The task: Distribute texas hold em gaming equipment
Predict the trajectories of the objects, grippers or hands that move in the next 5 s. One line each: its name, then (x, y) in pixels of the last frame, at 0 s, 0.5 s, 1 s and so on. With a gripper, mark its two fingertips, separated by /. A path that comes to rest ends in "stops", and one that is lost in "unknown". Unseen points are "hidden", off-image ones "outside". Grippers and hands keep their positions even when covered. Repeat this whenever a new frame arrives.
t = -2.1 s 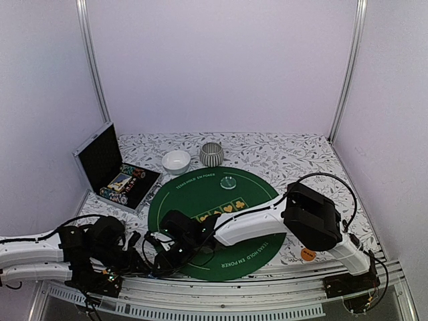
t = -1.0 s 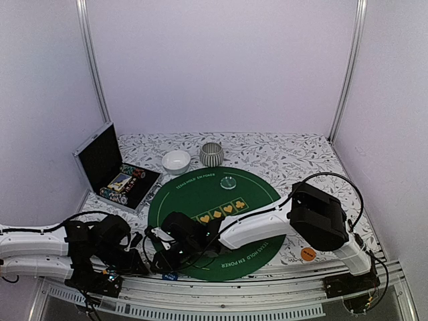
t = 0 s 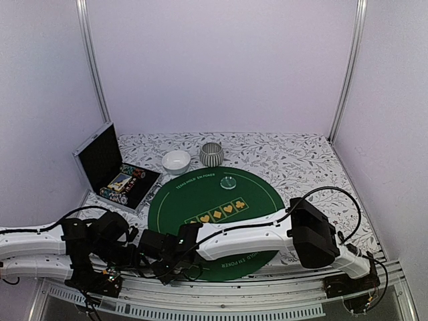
blue small blind button: hidden hidden (169, 275) hidden hidden hidden (152, 273) stops
robot's left gripper: (137, 268)/(149, 267) (138, 266)/(149, 265) (146, 268)/(151, 267) (153, 276)/(157, 276) (158, 277)/(161, 277) (159, 273)/(161, 272) (150, 272)/(154, 272) (143, 274)/(148, 274) (146, 274)/(150, 274) stops
robot's right gripper: (162, 275)/(173, 268) (172, 275)/(184, 270) (175, 276)/(187, 271) (175, 275)/(186, 272) (165, 276)/(174, 273) (165, 276)/(172, 273) (164, 272)/(170, 269) (149, 262)/(156, 259) (152, 267)/(159, 263) (159, 276)/(167, 272) (157, 276)/(164, 273)

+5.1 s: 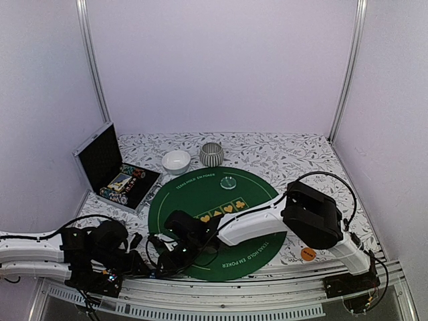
blue small blind button: (151, 273) (151, 273) (151, 273) (155, 274) (162, 275) (162, 275) (161, 274) (157, 275) (157, 275) (157, 275) hidden
robot's left gripper: (148, 276)/(151, 275) (154, 271)/(156, 270) (144, 274)/(148, 274) (147, 275)/(151, 275) (155, 277)/(158, 277) (152, 276)/(156, 276) (152, 277)/(155, 276) (152, 276)/(155, 276) (144, 275)/(147, 275) (146, 276)/(149, 275) (140, 273)/(154, 273)
robot's right gripper: (157, 276)/(163, 273) (155, 274)/(161, 272) (158, 263)/(165, 259) (166, 261)/(174, 257) (165, 268)/(172, 264) (164, 272)/(170, 269) (160, 275)/(166, 272) (157, 270)/(163, 267) (153, 272)/(159, 268) (153, 272)/(160, 267) (169, 259)/(177, 254)

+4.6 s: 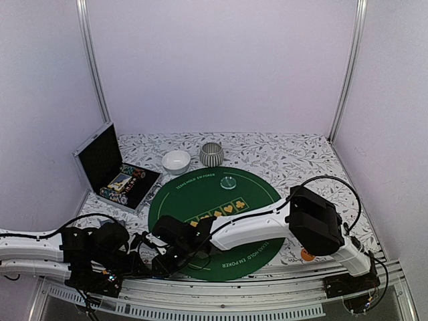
blue small blind button: (157, 275) hidden hidden hidden hidden hidden hidden hidden (160, 273) (176, 272) (195, 277)
robot's left gripper: (146, 275)/(149, 275) (139, 272)/(156, 273) (145, 274)/(167, 280) (148, 274)/(171, 278) (148, 271)/(171, 271) (148, 275)/(170, 276) (149, 275)/(166, 277) (151, 274)/(165, 276) (152, 269)/(166, 271) (168, 251)/(181, 255) (182, 236)/(194, 241)
robot's right gripper: (154, 272)/(161, 267) (172, 258)/(180, 253) (189, 260)/(198, 255) (201, 263)/(209, 258) (209, 262)/(217, 257) (217, 262)/(226, 257) (220, 262)/(228, 257) (220, 262)/(229, 257) (220, 261)/(228, 256) (224, 244)/(233, 241) (233, 236)/(242, 234)

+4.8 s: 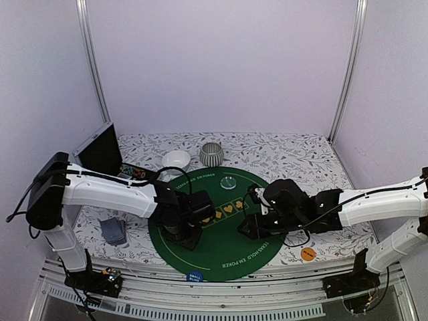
robot's left gripper: (182, 240)/(193, 245) (176, 246)/(186, 251) (177, 276)/(182, 279) (180, 277)/(188, 282) (185, 279)/(189, 282) (188, 278)/(190, 280) (188, 278)/(190, 280) (189, 279)/(190, 279) (180, 271)/(181, 272) (177, 278)/(178, 278) (179, 278)/(179, 278)
robot's right gripper: (238, 230)/(247, 229) (211, 265)/(218, 261) (200, 274)/(206, 269) (198, 276)/(204, 272) (198, 277)/(203, 274) (198, 277)/(202, 275) (193, 277)/(196, 275) (191, 275)/(193, 274) stops

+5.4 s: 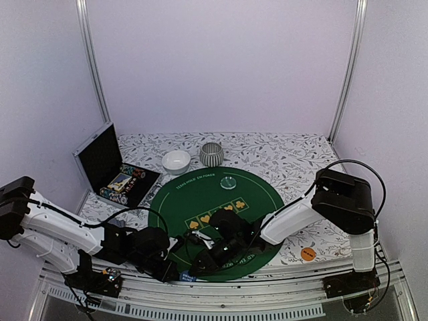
blue small blind button: (188, 276) (189, 276) (189, 276) (198, 249) (211, 247) (225, 247) (239, 248) (237, 249) stops
robot's left gripper: (179, 278)/(179, 278) (181, 278)/(181, 278) (181, 278)/(182, 278) (178, 260)/(182, 263) (160, 230)/(171, 234) (136, 204)/(161, 212) (130, 183)/(154, 191) (143, 161)/(168, 171) (131, 153)/(156, 164) (130, 160)/(155, 171) (128, 157)/(152, 168)
robot's right gripper: (189, 276)/(193, 275) (188, 277)/(194, 273) (191, 278)/(192, 277) (201, 254)/(202, 253) (226, 214)/(226, 214) (246, 223)/(247, 223) (242, 246)/(242, 246) (236, 246)/(240, 247) (247, 220)/(274, 216) (296, 256)/(323, 254) (298, 254)/(315, 255)

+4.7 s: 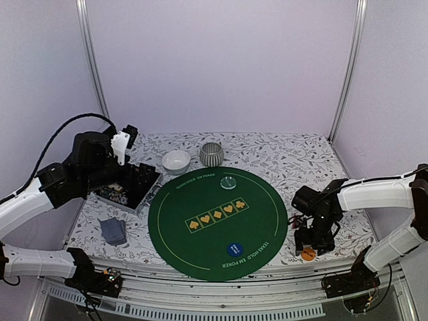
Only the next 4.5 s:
orange big blind button: (308, 254) (308, 254) (306, 255) hidden hidden (313, 229) stops
robot's right gripper: (297, 254)/(318, 254) (297, 256)/(314, 257) (297, 257)/(313, 257) (299, 257)/(311, 257) (297, 249)/(306, 249) (301, 227)/(319, 229) (303, 232)/(323, 234) (306, 230)/(322, 232) (308, 229)/(320, 231) (311, 228)/(322, 229)

